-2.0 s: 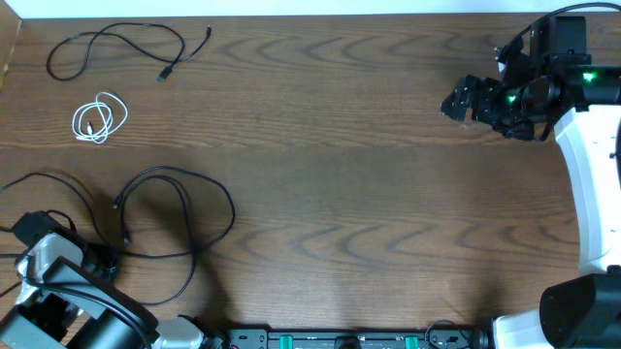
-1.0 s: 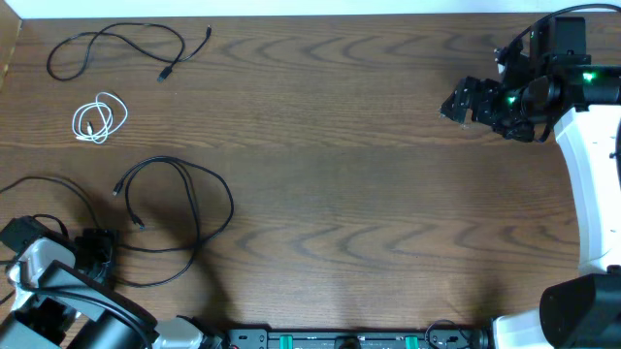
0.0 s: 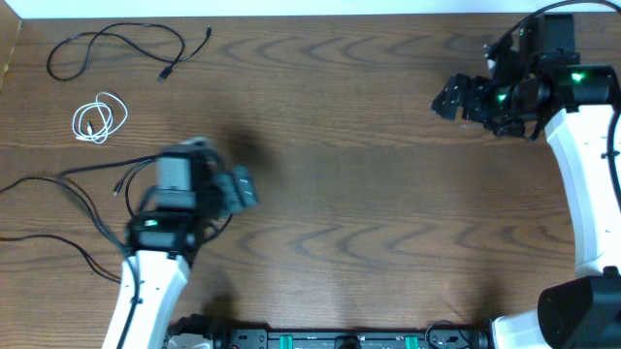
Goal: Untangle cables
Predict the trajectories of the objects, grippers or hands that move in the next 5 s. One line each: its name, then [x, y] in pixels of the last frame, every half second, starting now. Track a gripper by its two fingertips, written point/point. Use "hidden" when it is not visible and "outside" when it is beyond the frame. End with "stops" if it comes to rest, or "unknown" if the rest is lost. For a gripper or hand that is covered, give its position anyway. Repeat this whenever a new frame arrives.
robot's left gripper: [204, 191]/[249, 179] [229, 191]/[277, 189] stops
robot's right gripper: [434, 105]/[479, 118] [435, 128]/[485, 140] [466, 178]/[530, 177] [478, 200]/[544, 200] [481, 202]/[547, 203] [493, 188]/[559, 190] [495, 185]/[562, 185] [482, 187]/[544, 186] [470, 195]/[527, 193] stops

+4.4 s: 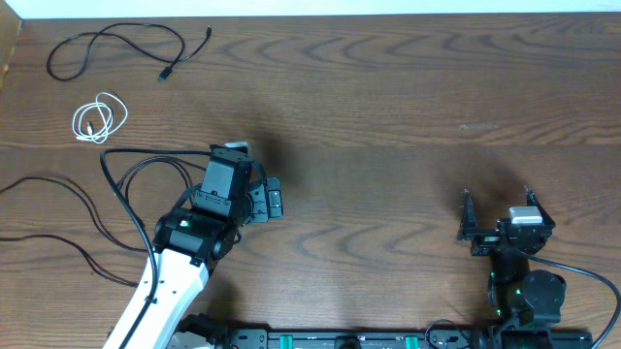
robot's left gripper: [228, 191]/[276, 189] [228, 191]/[276, 189] [228, 191]/[276, 189] [227, 192]/[276, 190] [225, 202]/[273, 200] [215, 200]/[261, 203] [204, 197]/[253, 204] [192, 191]/[242, 196] [180, 195]/[231, 196] [174, 198]/[225, 195] [172, 198]/[223, 195]

